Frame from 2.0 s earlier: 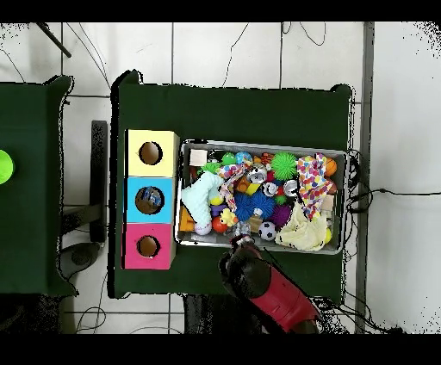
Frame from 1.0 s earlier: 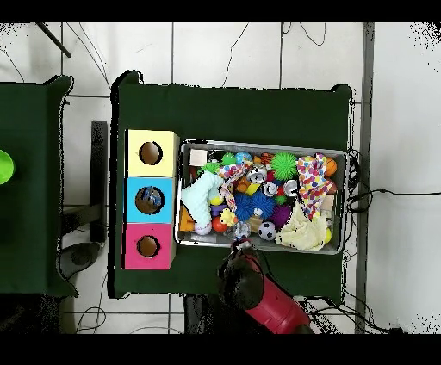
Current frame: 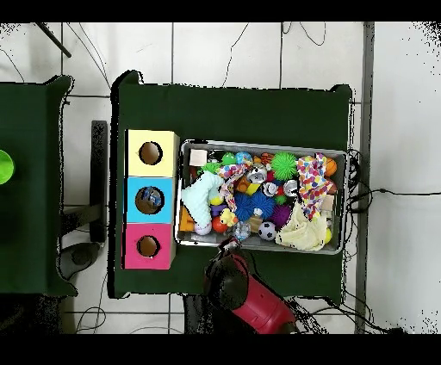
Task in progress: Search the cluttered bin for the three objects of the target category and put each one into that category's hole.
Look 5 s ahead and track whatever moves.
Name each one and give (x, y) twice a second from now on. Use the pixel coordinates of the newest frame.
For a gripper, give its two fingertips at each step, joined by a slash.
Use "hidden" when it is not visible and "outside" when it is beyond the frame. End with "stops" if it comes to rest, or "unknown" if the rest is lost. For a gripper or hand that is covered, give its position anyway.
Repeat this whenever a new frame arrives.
gripper: (237, 241)/(243, 252) (236, 239)/(242, 251) (234, 237)/(239, 249) (234, 230)/(239, 242) (236, 224)/(241, 236) (237, 224)/(242, 236) (238, 225)/(243, 237) (239, 226)/(244, 238) (240, 228)/(245, 240) (242, 228)/(247, 240) (248, 229)/(253, 240)

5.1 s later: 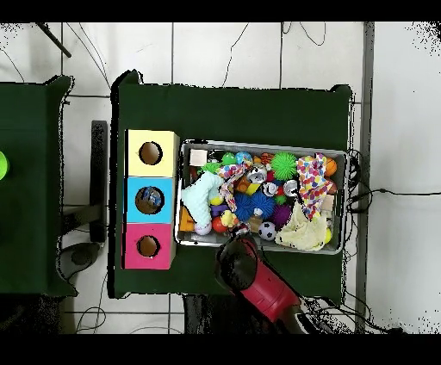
crumpled clear plastic wrapper: (241, 231) (241, 231) (239, 229) (237, 229) (237, 229) (238, 229) (238, 230) (239, 230) (239, 235) (234, 244) (229, 233)
gripper: (248, 228)/(253, 240) (243, 227)/(248, 239) (239, 227)/(245, 238) (238, 227)/(243, 238) (235, 226)/(240, 237) (236, 225)/(241, 237) (240, 230)/(241, 234) (241, 231)/(242, 233) (246, 237)/(248, 240) (242, 248)/(244, 251) (239, 232)/(241, 235)

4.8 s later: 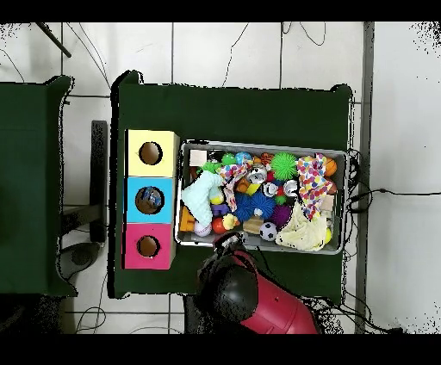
crumpled clear plastic wrapper: (233, 240) (220, 219) (206, 201) (189, 195) (176, 199) (167, 199) (161, 198) (157, 196) (155, 197) hidden hidden
yellow plush duck: (230, 221) (232, 222) (236, 226) (239, 229) stops
gripper: (241, 240)/(243, 243) (234, 216)/(236, 219) (217, 200)/(220, 202) (189, 196)/(192, 199) (176, 201)/(178, 203) (172, 198)/(174, 201) (161, 198)/(164, 200) (160, 196)/(163, 199) (156, 191)/(166, 202) (159, 189)/(169, 200) (166, 186)/(175, 198)

